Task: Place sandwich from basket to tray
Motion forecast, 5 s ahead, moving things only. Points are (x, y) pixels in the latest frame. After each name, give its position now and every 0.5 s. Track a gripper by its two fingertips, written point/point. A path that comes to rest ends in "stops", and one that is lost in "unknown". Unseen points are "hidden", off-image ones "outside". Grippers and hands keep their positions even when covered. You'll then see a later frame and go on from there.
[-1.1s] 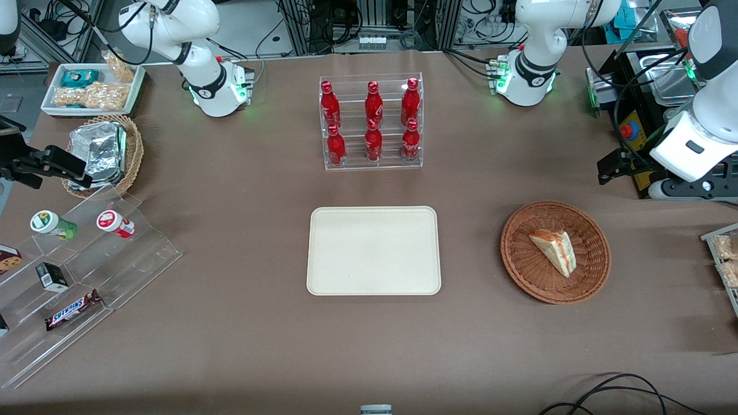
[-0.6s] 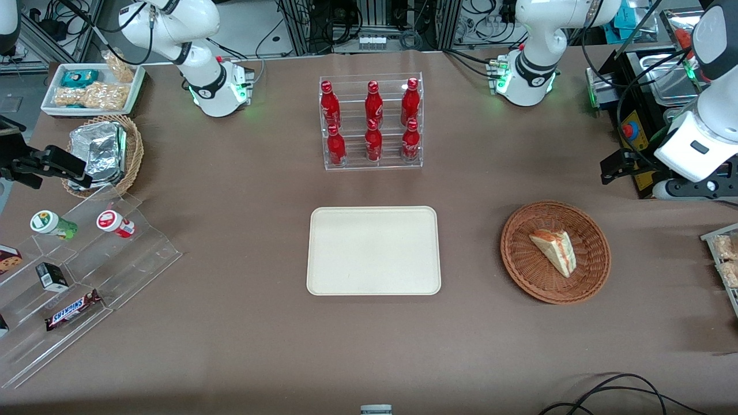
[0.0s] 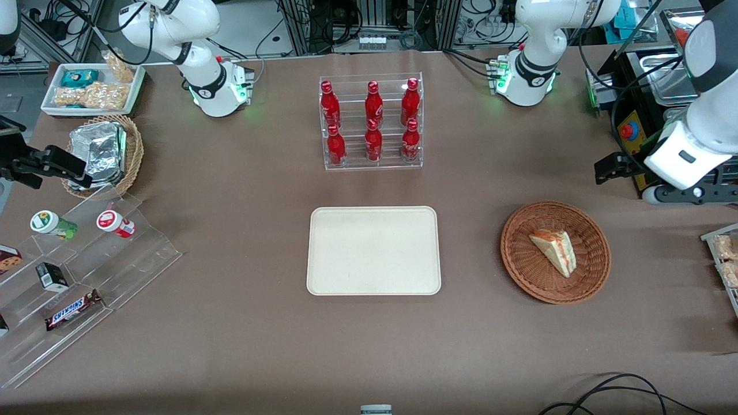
triangular sandwich: (555, 251) (555, 251) (555, 251) (554, 251) (544, 246) (522, 244) (448, 256) (394, 255) (377, 253) stops
gripper: (599, 181)/(644, 180) (573, 211)/(612, 210) (555, 236)/(585, 224) (551, 252)/(568, 233) (561, 239)/(565, 235) (525, 238)/(529, 236) (442, 248)/(447, 247) (389, 241)/(394, 241) (380, 244)/(384, 244) (367, 244)/(382, 242) (367, 234)/(402, 230)

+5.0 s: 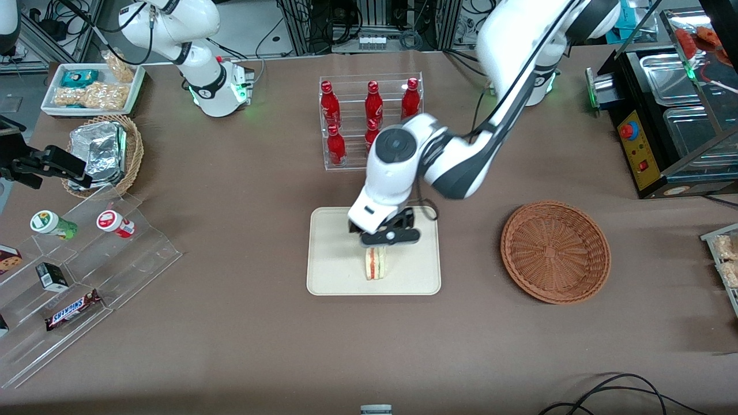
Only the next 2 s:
gripper: (362, 236)/(396, 233) (447, 233)/(483, 219) (508, 228)/(543, 211) (567, 195)/(606, 181) (609, 173)/(654, 173)

